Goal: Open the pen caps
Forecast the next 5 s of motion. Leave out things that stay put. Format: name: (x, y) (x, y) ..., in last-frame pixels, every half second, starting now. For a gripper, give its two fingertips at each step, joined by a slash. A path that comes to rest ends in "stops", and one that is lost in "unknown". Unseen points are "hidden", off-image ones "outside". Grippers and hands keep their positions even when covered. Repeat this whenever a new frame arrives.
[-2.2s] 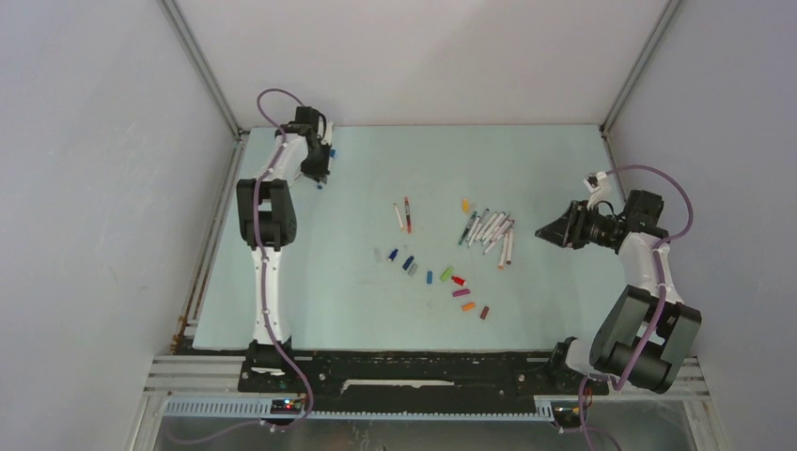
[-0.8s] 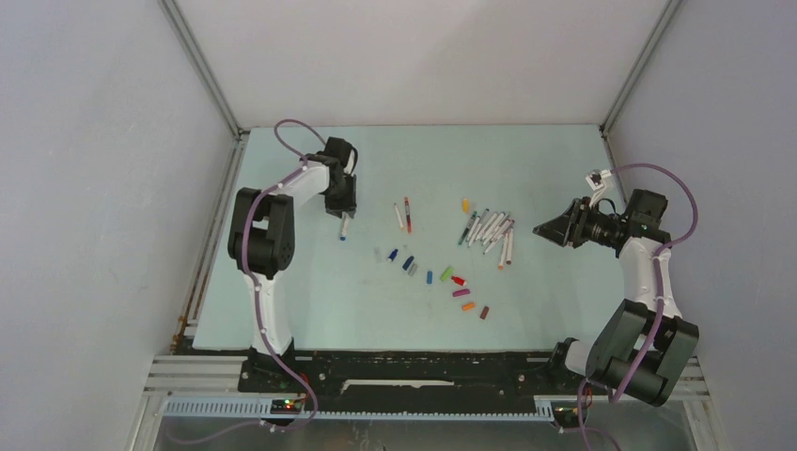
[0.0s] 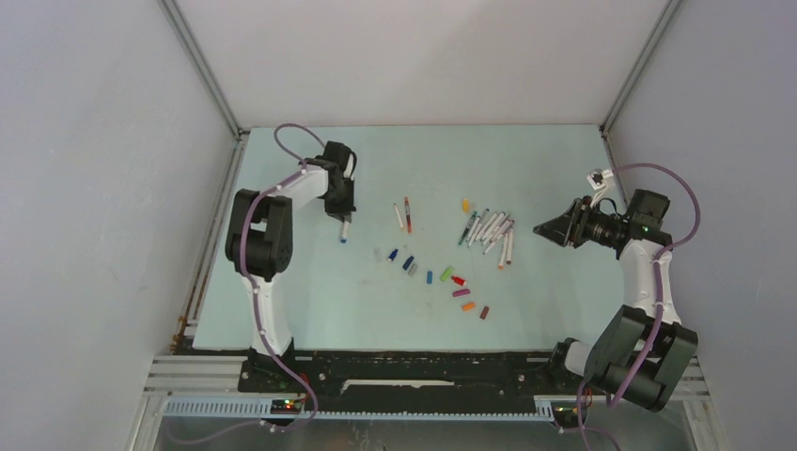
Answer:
white marker with blue tip: (347, 223) (371, 220) (445, 252) (473, 260) (474, 260) (474, 259) (474, 259) (475, 257) (476, 257) (473, 264) (467, 278)
blue marker cap: hidden (377, 193) (454, 222) (483, 233) (483, 232) (483, 232) (483, 230) (484, 229) (484, 228) (487, 205) (493, 161)
robot's left gripper: (348, 220)/(349, 220) (371, 214)/(372, 214) (453, 251)/(453, 251) (478, 259)/(478, 259) (479, 256)/(479, 256) (479, 255)/(479, 255) (476, 253)/(481, 256) (483, 254)/(485, 256) (484, 256)/(485, 257) (484, 246)/(485, 247) (472, 287)/(473, 288)
robot's right gripper: (535, 228)/(540, 226) (511, 243)/(514, 235) (492, 225)/(499, 215) (486, 218)/(491, 217) (477, 223)/(479, 223) (475, 223)/(478, 223) (475, 222)/(477, 222) (476, 219)/(477, 219) (474, 223)/(476, 222) (474, 208)/(475, 208) (490, 147)/(492, 147)

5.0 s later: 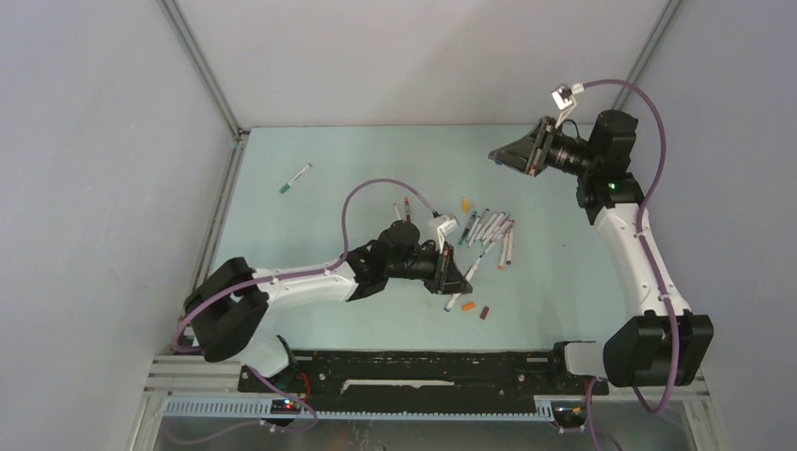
white marker with blue tip: (467, 279) (439, 267) (399, 260) (397, 260) (402, 261) (414, 263) (437, 240) (461, 217) (472, 211) (496, 212) (521, 220)
blue marker cap: (493, 157) hidden hidden hidden hidden (501, 300) stops
robot's left gripper: (470, 287)/(471, 288) (445, 269)/(446, 269) (404, 260)/(405, 260) (402, 259)/(403, 260) (402, 259)/(403, 260) (420, 263)/(421, 263) (455, 239)/(456, 239) (470, 212)/(471, 212) (483, 214)/(484, 214) (467, 205)/(488, 208) (371, 192)/(402, 194)
robot's right gripper: (492, 153)/(494, 153) (500, 248)/(502, 247) (485, 276)/(487, 274) (503, 313)/(503, 310) (500, 309)/(501, 299) (499, 291)/(503, 278) (478, 250)/(482, 238) (474, 237)/(477, 232) (469, 235)/(471, 232) (479, 231)/(480, 231) (518, 233)/(519, 233)

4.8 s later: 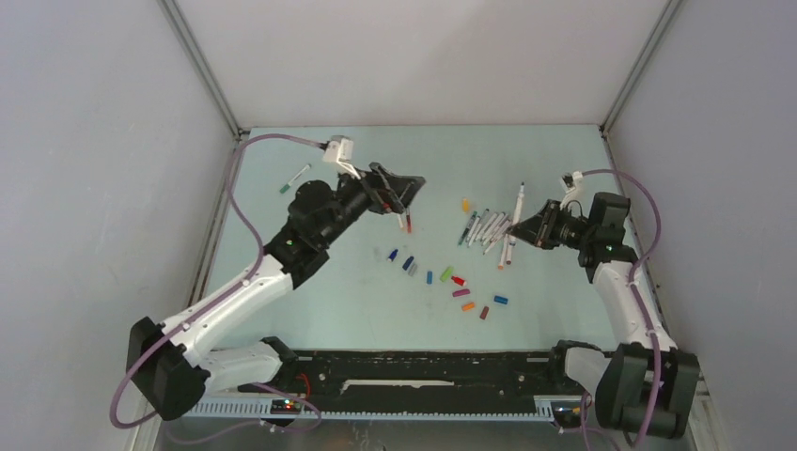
white marker with blue tip: (517, 213) (532, 234) (527, 242) (516, 242) stops
white marker with green tip: (298, 176) (298, 176) hidden hidden (298, 176) (298, 176) (298, 176) (298, 176) (305, 185) (322, 207) (327, 209)
green marker cap: (285, 188) (285, 188) hidden (285, 188) (285, 188) (285, 188) (285, 188) (287, 189) (302, 201) (319, 224) (324, 225)
robot's left gripper: (397, 176)/(424, 179) (329, 208)/(364, 212) (297, 198)/(331, 197) (285, 183)/(314, 168) (284, 167)/(311, 157) (284, 166)/(309, 167) (279, 176)/(301, 176) (295, 178)/(300, 178) (307, 187)/(308, 187) (323, 211)/(328, 211) (328, 212)/(328, 212)
robot's right gripper: (509, 229)/(510, 229) (526, 247)/(527, 248) (523, 250)/(528, 253) (522, 242)/(529, 246) (523, 234)/(530, 237) (525, 234)/(533, 237) (530, 233)/(536, 236) (533, 232)/(540, 236) (539, 229)/(546, 233) (542, 226)/(548, 230) (547, 222)/(553, 225)

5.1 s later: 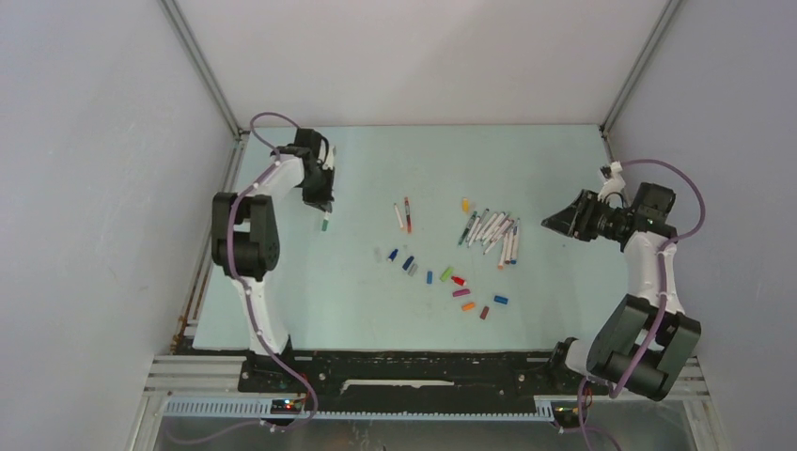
white marker with green tip: (327, 209) (378, 207) (446, 225) (467, 233) (475, 233) (483, 228) (484, 229) (482, 233) (498, 191) (521, 180) (535, 229)
green marker cap: (325, 225) (377, 231) (442, 250) (463, 258) (471, 259) (477, 254) hidden hidden hidden hidden hidden
robot's left gripper: (329, 210)/(329, 210) (380, 213)/(380, 213) (457, 232)/(457, 232) (471, 235)/(471, 235) (472, 232)/(482, 238) (478, 242)/(487, 250) (486, 258)/(487, 258) (487, 257)/(487, 257) (480, 268)/(480, 268) (457, 278)/(457, 278) (456, 288)/(456, 288)
robot's right gripper: (543, 221)/(549, 223) (494, 259)/(497, 241) (467, 221)/(475, 214) (464, 213)/(471, 212) (469, 212)/(469, 211) (479, 205)/(479, 204) (479, 205)/(480, 205) (472, 218)/(475, 217) (506, 131)/(507, 131) (519, 211)/(520, 212) (536, 244)/(538, 245)

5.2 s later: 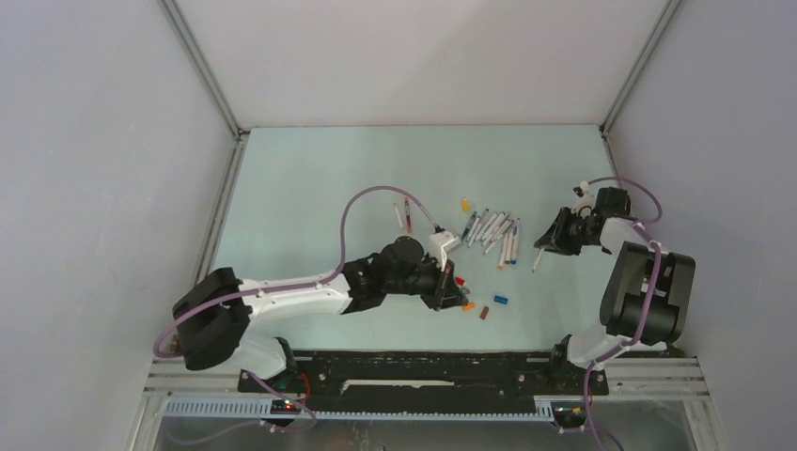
white marker with green tip: (542, 250) (523, 249) stops
robot's left gripper: (466, 300)/(466, 300) (497, 317)/(497, 318) (513, 326)/(515, 329) (504, 318)/(512, 325) (505, 288)/(515, 297) (463, 272)/(479, 285) (364, 207)/(400, 220) (351, 194)/(386, 205) (341, 196)/(375, 201) (281, 216)/(314, 206) (270, 215)/(305, 206)
robot's right gripper: (536, 244)/(540, 246) (537, 239)/(544, 242) (562, 227)/(568, 229) (560, 226)/(565, 228) (559, 227)/(565, 229) (559, 228)/(565, 230) (549, 241)/(555, 238) (547, 259)/(554, 253) (541, 260)/(550, 251) (570, 209)/(607, 207) (571, 201)/(609, 201)

